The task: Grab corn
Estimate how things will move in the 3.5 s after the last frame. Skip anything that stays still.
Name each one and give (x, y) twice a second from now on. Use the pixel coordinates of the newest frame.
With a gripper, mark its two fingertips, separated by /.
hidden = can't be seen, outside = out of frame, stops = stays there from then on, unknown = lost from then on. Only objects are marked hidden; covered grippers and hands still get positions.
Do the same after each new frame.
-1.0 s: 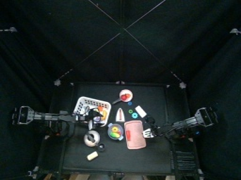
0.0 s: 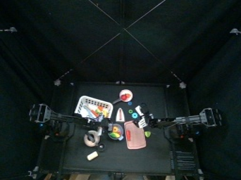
left gripper: (105, 120)/(104, 131) (111, 126)/(109, 137) (114, 126)/(113, 137) (115, 127)/(113, 138) (115, 127)/(114, 138) stops
right gripper: (134, 123)/(134, 121) (134, 115)/(134, 113) stops

